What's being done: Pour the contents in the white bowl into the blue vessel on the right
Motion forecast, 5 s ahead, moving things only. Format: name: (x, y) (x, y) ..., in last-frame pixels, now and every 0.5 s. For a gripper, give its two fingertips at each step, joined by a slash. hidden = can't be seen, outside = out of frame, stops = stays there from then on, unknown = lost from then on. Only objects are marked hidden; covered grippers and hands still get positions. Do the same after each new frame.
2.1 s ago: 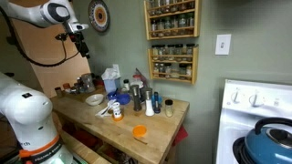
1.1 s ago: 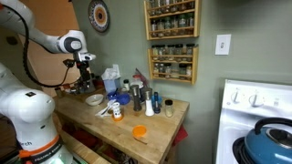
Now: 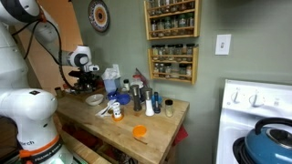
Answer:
gripper: (94, 91)/(85, 89) (96, 89)/(86, 88) (100, 87)/(90, 89) (99, 92)/(88, 93) (101, 90)/(90, 92) (105, 91)/(95, 94) (105, 93)/(95, 95) (106, 94)/(96, 97) (106, 94)/(97, 97) (104, 96)/(99, 98) (103, 97)/(101, 97)

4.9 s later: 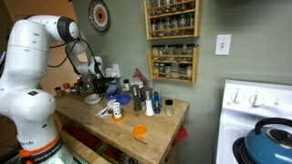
white bowl: (93, 99) (92, 98) (92, 95) (93, 95) (94, 96) (95, 97) (95, 97) (95, 97) (95, 96) (101, 88) (107, 80)
gripper: (103, 97)/(101, 98) (101, 95)/(100, 95) (101, 93)/(100, 93) (101, 92)/(100, 93) (103, 94)/(102, 94) (105, 95)/(102, 95) (108, 95)/(101, 95) (104, 97)/(103, 97) (104, 95)/(103, 95) (109, 79)/(108, 80) (115, 75)/(114, 75)

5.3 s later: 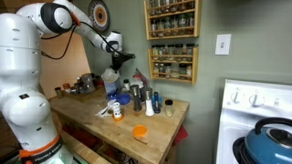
white bowl: (110, 75) (116, 77) (121, 79) (123, 80) (125, 81) (127, 81) (123, 79) stops
gripper: (117, 73)/(116, 73) (123, 75)/(122, 75) (128, 75)/(127, 75) (129, 74)/(128, 75) (131, 73)/(131, 74) (133, 74)/(132, 75) (129, 73)/(128, 73) (126, 71)/(126, 72) stops

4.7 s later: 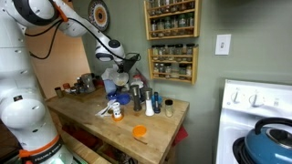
white bowl: (121, 78) (122, 78) (121, 79) (120, 79) (120, 78) (120, 74) (121, 71) (122, 68) (121, 67) (120, 68) (120, 65)
gripper: (125, 72)/(125, 72) (125, 71)/(125, 71) (126, 69)/(126, 69) (125, 70)/(124, 70) (124, 72)/(124, 72) (125, 67)/(124, 67) (124, 63)/(124, 64) (126, 59)/(126, 60) (124, 57)/(124, 58) (124, 60)/(123, 60) (124, 56)/(124, 57)

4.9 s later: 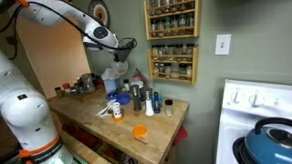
white bowl: (120, 67) (120, 59) (119, 53) (118, 52) (118, 55) (120, 57) (120, 58) (120, 59) (120, 57) (119, 56) (119, 60)
gripper: (124, 58)/(124, 59) (124, 50)/(124, 50) (121, 41)/(121, 42) (120, 43)/(119, 44) (121, 46)/(121, 46) (122, 48)/(122, 49) (123, 47)/(122, 48) (123, 49)/(122, 50) (122, 49)/(122, 50) (122, 45)/(122, 46) (120, 49)/(120, 50)

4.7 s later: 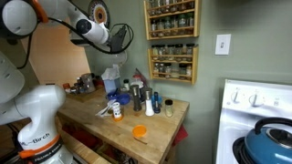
white bowl: (119, 58) (119, 61) (120, 64) (120, 66) (120, 68) (120, 68) (119, 70) (115, 73) (111, 76) (105, 77) (102, 81)
gripper: (121, 46)/(121, 47) (120, 51)/(120, 52) (120, 55)/(120, 56) (120, 55)/(120, 56) (120, 58)/(120, 59) (119, 57)/(119, 58) (119, 59)/(119, 60) (120, 61)/(120, 61) (118, 69)/(117, 70) (106, 70)/(106, 71) (105, 77)/(105, 77)

